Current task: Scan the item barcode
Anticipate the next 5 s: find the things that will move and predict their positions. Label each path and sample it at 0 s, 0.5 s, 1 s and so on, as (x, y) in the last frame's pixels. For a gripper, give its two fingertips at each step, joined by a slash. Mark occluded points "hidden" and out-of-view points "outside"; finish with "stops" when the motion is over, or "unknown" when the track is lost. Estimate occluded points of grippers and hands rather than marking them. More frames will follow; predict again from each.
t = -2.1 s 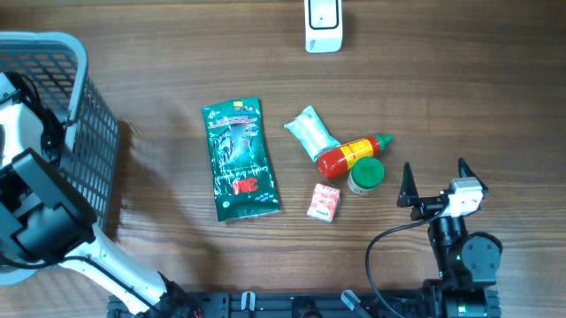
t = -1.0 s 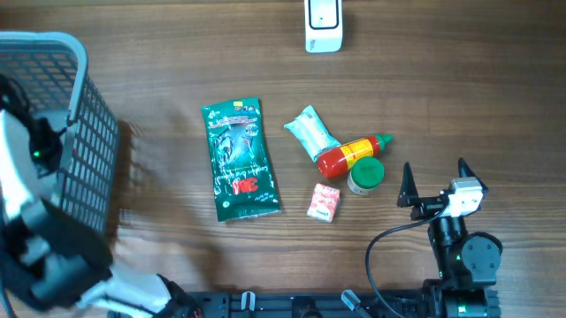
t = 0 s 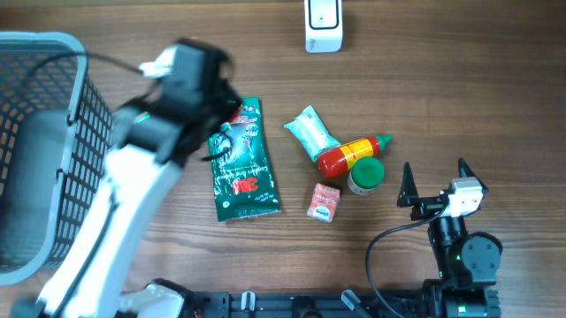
red stick sachet: (230, 113) (272, 144) (283, 157) stops
robot's left gripper: (226, 102)/(227, 101) (289, 163)/(289, 163) (259, 173)/(279, 169) (213, 185)/(236, 178) (173, 173)/(219, 152) (143, 208)/(185, 179) stops
robot's right gripper: (407, 164)/(457, 160) (407, 164)/(457, 160) (407, 164)/(457, 160) (407, 164)/(457, 160) (407, 164)/(457, 160) (407, 164)/(457, 160) (407, 164)/(457, 160) (405, 165)/(453, 160) (376, 193)/(384, 176) (385, 126)/(420, 137) (378, 129)/(415, 147)

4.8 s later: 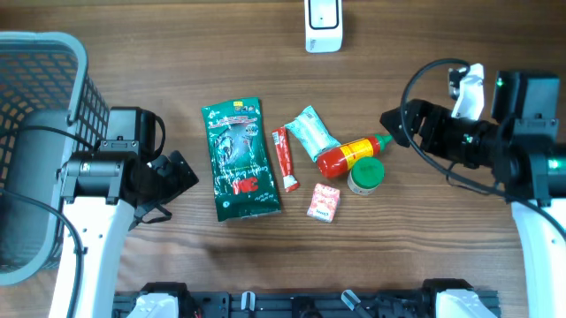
white jar with green lid: (365, 176) (365, 176) (365, 176) (365, 176) (365, 176) (367, 179) (343, 180) (329, 158) (320, 130) (310, 102) (334, 18)
robot's right gripper: (383, 119)/(419, 132) (377, 138)/(415, 157) (342, 146)/(383, 158) (349, 140)/(390, 155) (357, 150)/(398, 168) (350, 175)/(384, 188) (329, 178)/(353, 189) (307, 175)/(323, 192) (309, 185)/(324, 201) (298, 100)/(313, 98) (317, 25)/(343, 17)

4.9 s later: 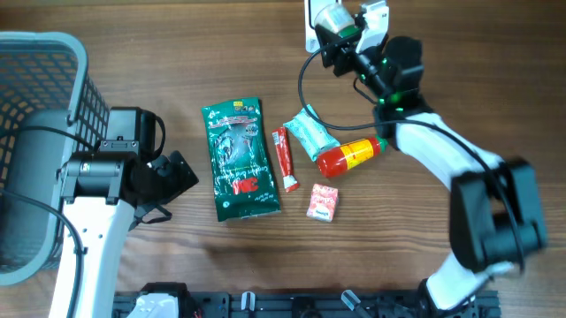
white jar with green lid: (336, 22) (326, 1) hidden hidden (562, 160) (558, 154) (559, 155) (562, 161) (558, 156) (562, 160) (562, 160)
red sauce bottle with green cap: (352, 155) (352, 155) (352, 155) (352, 155) (352, 155) (352, 155) (352, 156) (369, 117) (366, 117) (356, 135) (356, 135)
robot's right gripper: (319, 26)/(345, 16) outside outside outside outside (425, 74)/(449, 111) (362, 132)/(378, 154) (374, 105)/(387, 114) (357, 95)/(377, 92) (343, 93)/(387, 91) (387, 71)/(413, 110)

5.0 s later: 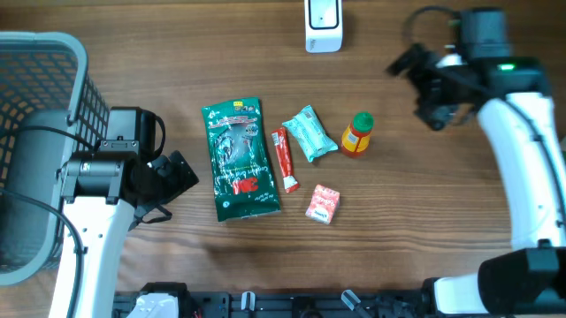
red sauce bottle with green cap: (356, 135) (356, 135) (352, 134) (350, 135) (353, 144) (344, 139) (348, 111) (353, 61) (338, 35) (381, 44) (490, 84)
robot's right gripper: (387, 71)/(413, 110) (378, 99)/(398, 137) (357, 117)/(372, 154) (333, 125)/(346, 151) (336, 148)/(346, 167) (317, 120)/(319, 144) (320, 119)/(325, 137) (360, 32)/(373, 48) (328, 2)/(343, 14) (384, 24)/(400, 39) (511, 76)/(525, 93)

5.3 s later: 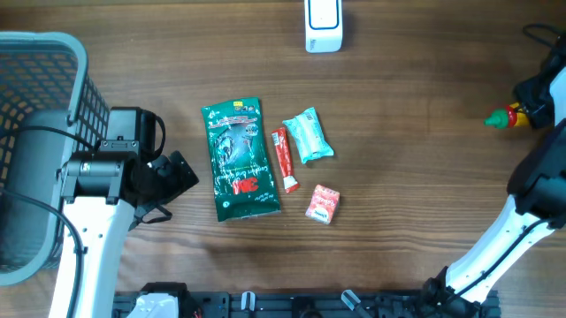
red sauce bottle with green cap: (524, 115) (511, 121) stops
light teal wipes packet: (308, 135) (308, 135) (308, 135) (308, 135) (308, 135) (308, 137) (310, 148) (322, 170) (324, 150) (331, 72) (343, 18)
robot's right gripper: (526, 104)/(537, 123) (510, 99)/(530, 133) (409, 45)/(445, 72) (298, 130)/(335, 128) (296, 141)/(317, 161) (308, 147)/(309, 148) (325, 167)/(327, 166) (333, 181)/(335, 180) (337, 165)/(339, 164) (355, 70)/(357, 69) (364, 29)/(365, 28)

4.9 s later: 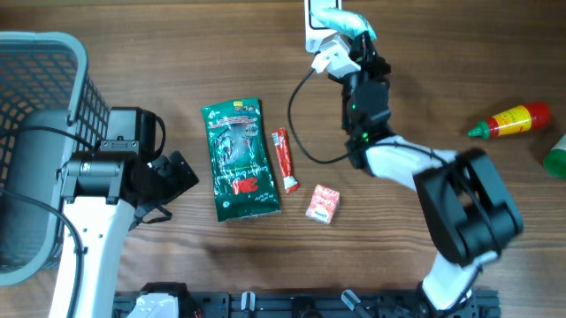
light teal wipes packet: (345, 21) (336, 5) (398, 2) (521, 51) (513, 89) (511, 90) hidden (511, 90) stops
small pink tissue pack: (323, 204) (323, 204) (323, 204) (323, 204) (323, 204) (323, 204) (323, 204) (323, 204) (323, 202) (315, 194) (287, 192)
robot's right gripper: (359, 28)/(361, 27) (348, 8)/(350, 7) outside (530, 58)/(534, 59) (506, 69)/(536, 77) outside (381, 122)/(422, 132) (332, 204)/(355, 223) (326, 211)/(335, 218) (316, 199)/(317, 199) (292, 190)/(292, 190)

